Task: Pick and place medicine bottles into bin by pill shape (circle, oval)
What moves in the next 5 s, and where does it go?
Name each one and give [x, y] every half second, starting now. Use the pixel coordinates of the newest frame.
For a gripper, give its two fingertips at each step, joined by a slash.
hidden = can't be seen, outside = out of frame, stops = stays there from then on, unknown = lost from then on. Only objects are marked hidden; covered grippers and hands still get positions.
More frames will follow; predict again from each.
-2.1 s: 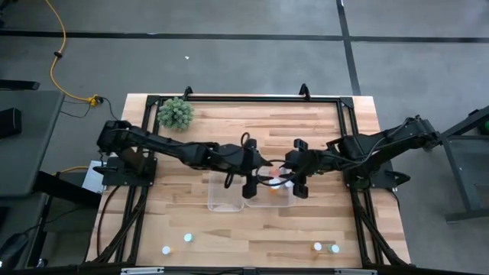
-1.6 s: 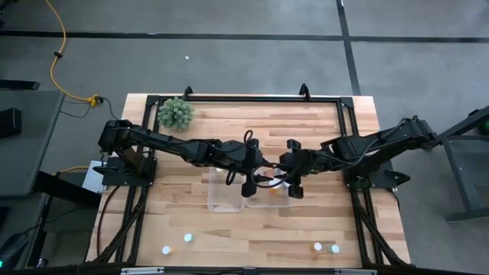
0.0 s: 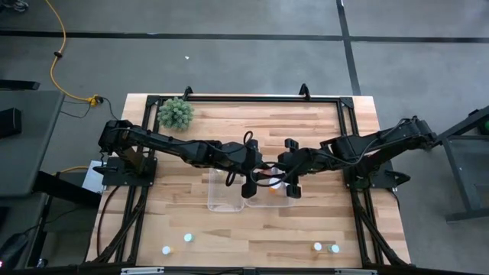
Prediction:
pink medicine bottle: [268, 172] [268, 170] [265, 166] [260, 151] [260, 139] [259, 137] stops
robot's left gripper: [272, 170]/[272, 175] [272, 170]/[272, 175] [271, 169]/[271, 175] [261, 147]/[261, 153] [267, 141]/[267, 146] [265, 138]/[265, 142] [264, 137]/[265, 142] [264, 137]/[265, 142] [268, 140]/[268, 145] stops
robot's right gripper: [271, 176]/[271, 170] [271, 178]/[271, 168] [273, 175]/[273, 161] [288, 165]/[291, 152] [269, 170]/[271, 158] [257, 157]/[259, 146] [256, 152]/[257, 140] [256, 149]/[257, 141] [256, 150]/[256, 144] [256, 150]/[256, 144] [255, 150]/[257, 139]

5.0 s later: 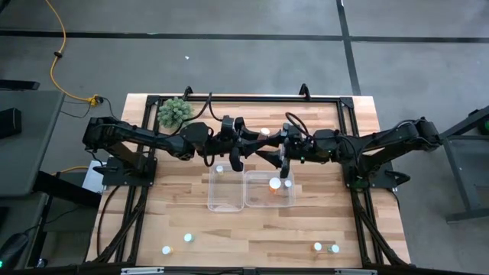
robot's right gripper: [255, 150]/[257, 139] [255, 150]/[256, 140] [257, 147]/[259, 135] [258, 142]/[259, 130] [256, 146]/[257, 135] [256, 146]/[257, 136] [264, 140]/[264, 133] [264, 146]/[264, 138] [258, 154]/[258, 141] [258, 154]/[258, 142] [259, 156]/[259, 147]

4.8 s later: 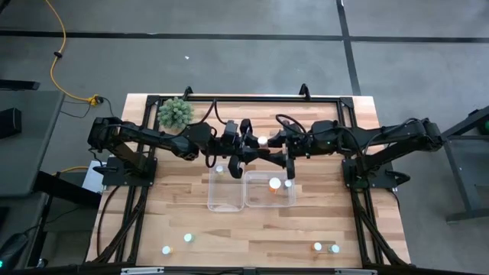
pink medicine bottle: [263, 144] [264, 144] [264, 144] [264, 144] [264, 144] [263, 153] [260, 190] [271, 199] [271, 199] [271, 199] hidden
robot's left gripper: [271, 146]/[270, 151] [271, 145]/[271, 151] [272, 145]/[271, 151] [272, 145]/[271, 151] [272, 146]/[270, 156] [272, 144]/[268, 156] [271, 142]/[268, 154] [268, 132]/[266, 144] [238, 109]/[237, 121] [219, 136]/[218, 147] [215, 149]/[214, 159]
robot's right gripper: [259, 155]/[259, 146] [259, 155]/[259, 148] [259, 155]/[259, 149] [259, 155]/[259, 148] [259, 155]/[259, 148] [259, 154]/[259, 148] [259, 154]/[259, 148] [260, 157]/[260, 150] [267, 168]/[265, 161] [277, 193]/[274, 186] [275, 206]/[270, 198]

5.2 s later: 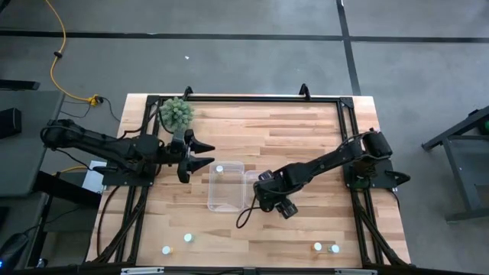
robot's left gripper: [215, 149]/[214, 159] [215, 149]/[214, 159] [215, 149]/[214, 159] [215, 149]/[214, 159] [215, 149]/[214, 159] [215, 149]/[214, 159] [215, 149]/[214, 159] [215, 149]/[214, 159] [217, 148]/[217, 160] [232, 144]/[235, 155] [240, 155]/[241, 167]
robot's right gripper: [275, 207]/[268, 196] [273, 202]/[266, 191] [275, 199]/[267, 189] [276, 199]/[268, 189] [276, 199]/[269, 191] [277, 199]/[271, 192] [276, 197]/[273, 193] [271, 194]/[267, 189] [266, 178]/[263, 173] [276, 155]/[275, 150] [281, 174]/[281, 170]

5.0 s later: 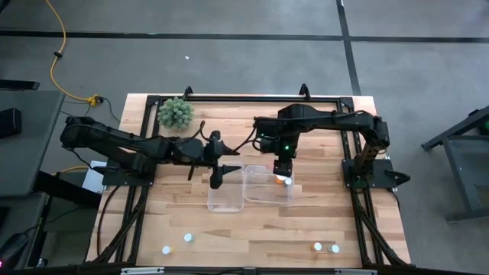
pink medicine bottle: [274, 166] [264, 172] [260, 175] [257, 174] [255, 173] [254, 174] [254, 174] [254, 174] [251, 173] [239, 161] [227, 149]
robot's left gripper: [240, 155]/[241, 167] [255, 164]/[254, 177] [257, 166]/[256, 180] [256, 170]/[254, 184] [255, 170]/[254, 181] [255, 171]/[255, 179] [255, 172]/[255, 179] [255, 172]/[254, 179] [255, 173]/[255, 178] [245, 166]/[244, 171] [227, 148]/[228, 153]
robot's right gripper: [281, 174]/[281, 170] [268, 178]/[268, 174] [264, 181]/[264, 176] [261, 180]/[261, 176] [260, 180]/[260, 176] [260, 180]/[259, 176] [259, 180]/[259, 176] [259, 180]/[258, 174] [258, 181]/[257, 171] [264, 156]/[263, 145] [262, 166]/[261, 156]

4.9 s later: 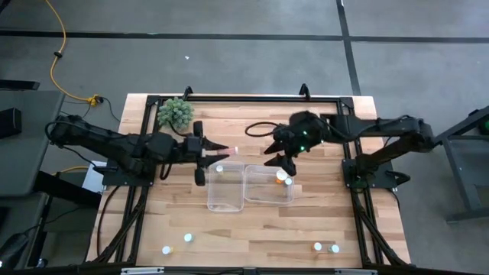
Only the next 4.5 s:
pink medicine bottle: [228, 151] [223, 137] [228, 129] [230, 125] [230, 125] [229, 125] [229, 126] [233, 137] [239, 149] [230, 174]
robot's left gripper: [229, 149]/[229, 154] [221, 136]/[220, 139] [225, 129]/[224, 132] [230, 126]/[230, 130] [230, 126]/[229, 129] [230, 126]/[229, 129] [230, 125]/[230, 130] [235, 130]/[235, 141] [219, 137]/[219, 151] [179, 111]/[179, 124]
robot's right gripper: [264, 164]/[265, 154] [239, 150]/[238, 140] [229, 132]/[230, 123] [229, 123]/[229, 113] [228, 121]/[229, 113] [228, 119]/[228, 115] [228, 119]/[228, 115] [230, 121]/[230, 116] [238, 132]/[239, 127] [224, 180]/[224, 175]

